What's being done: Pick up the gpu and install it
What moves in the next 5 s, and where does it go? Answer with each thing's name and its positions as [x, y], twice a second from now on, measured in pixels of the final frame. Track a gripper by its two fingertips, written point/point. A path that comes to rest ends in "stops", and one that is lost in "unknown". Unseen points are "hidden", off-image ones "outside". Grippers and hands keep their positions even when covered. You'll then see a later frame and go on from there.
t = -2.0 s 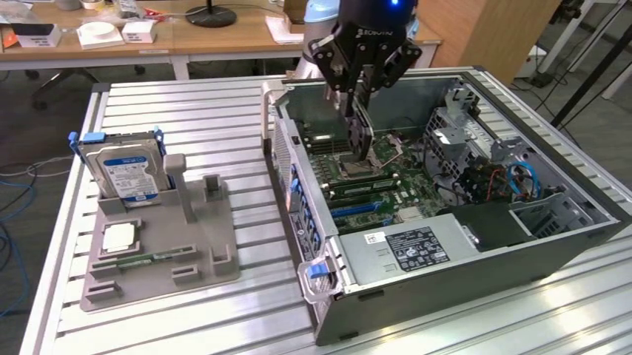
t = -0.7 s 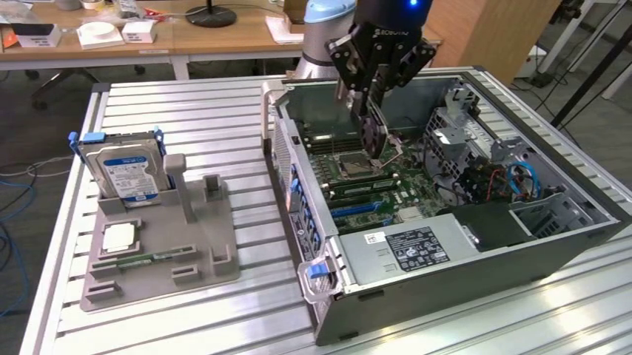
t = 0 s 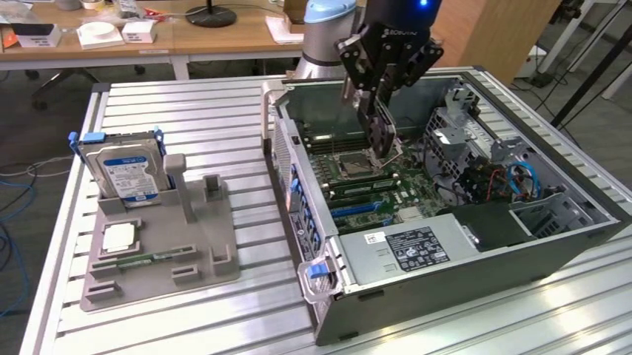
graphics card: [378, 118] [384, 118] [389, 117] [395, 117] [401, 116] [407, 116] [412, 115] stops
gripper: [378, 111]/[366, 112] [382, 111]/[371, 111] [390, 110]/[379, 111] [398, 109]/[387, 110] [406, 108]/[395, 109] [411, 108]/[401, 109] [414, 108]/[404, 108] stops

